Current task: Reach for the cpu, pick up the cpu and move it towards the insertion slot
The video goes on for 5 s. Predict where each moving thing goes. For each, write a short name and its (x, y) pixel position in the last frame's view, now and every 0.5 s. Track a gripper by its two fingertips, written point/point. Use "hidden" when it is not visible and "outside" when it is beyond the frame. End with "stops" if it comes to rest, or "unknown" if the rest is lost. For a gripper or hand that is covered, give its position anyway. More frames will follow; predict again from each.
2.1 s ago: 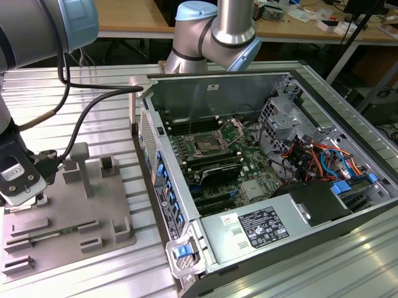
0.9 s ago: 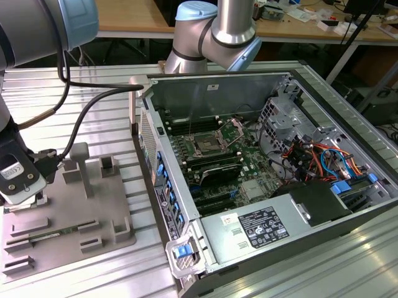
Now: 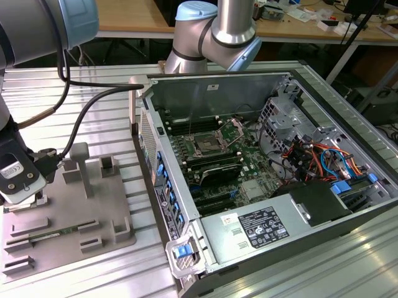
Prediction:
silver square CPU: (21, 201) (21, 200) (21, 200) (20, 200) (19, 199) (17, 196) (14, 192) (12, 188) (10, 184) (8, 181) (6, 178)
gripper: (42, 199)/(12, 205) (42, 199)/(12, 205) (42, 199)/(12, 205) (42, 199)/(12, 205) (42, 198)/(11, 204) (40, 195)/(9, 202) (38, 192)/(6, 198) (36, 189)/(3, 195) (34, 186)/(1, 192) (33, 183)/outside (31, 181)/outside

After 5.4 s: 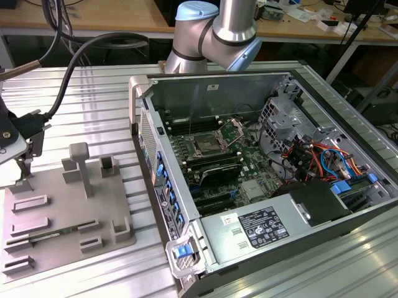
silver square CPU: (4, 176) (2, 172) (1, 169) (0, 165) (0, 161) (0, 156) (0, 152) (0, 147) (0, 143) hidden hidden
gripper: (30, 178)/outside (28, 175)/outside (27, 173)/outside (24, 170)/outside (23, 167)/outside (20, 163)/outside (18, 159)/outside (16, 155)/outside (13, 150)/outside (10, 146)/outside (9, 145)/outside

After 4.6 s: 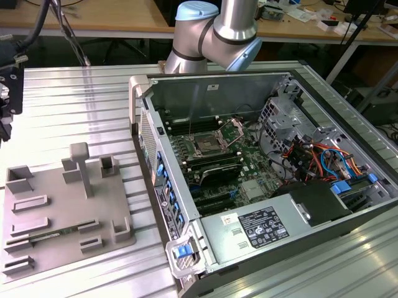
silver square CPU: hidden hidden hidden (0, 133) (7, 132) (19, 131) (50, 128) (58, 127) (64, 126) (68, 125) (72, 125)
gripper: (10, 145)/outside (9, 145)/outside (16, 144)/outside (26, 142)/outside (33, 141)/outside (48, 139)/(9, 145) (74, 136)/(37, 141) (81, 135)/(45, 140) (85, 134)/(50, 139) (89, 134)/(54, 138) (92, 133)/(57, 138)

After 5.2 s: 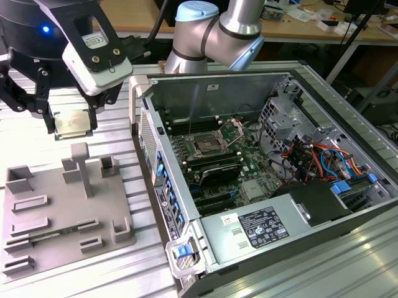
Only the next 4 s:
silver square CPU: (73, 125) (78, 124) (83, 124) (90, 123) (96, 122) (102, 121) (108, 121) (111, 121) (114, 120)
gripper: (93, 133)/(59, 138) (97, 132)/(63, 137) (102, 132)/(69, 136) (108, 131)/(75, 135) (114, 130)/(81, 135) (119, 129)/(87, 134) (124, 129)/(92, 133) (127, 128)/(96, 132) (130, 128)/(99, 132)

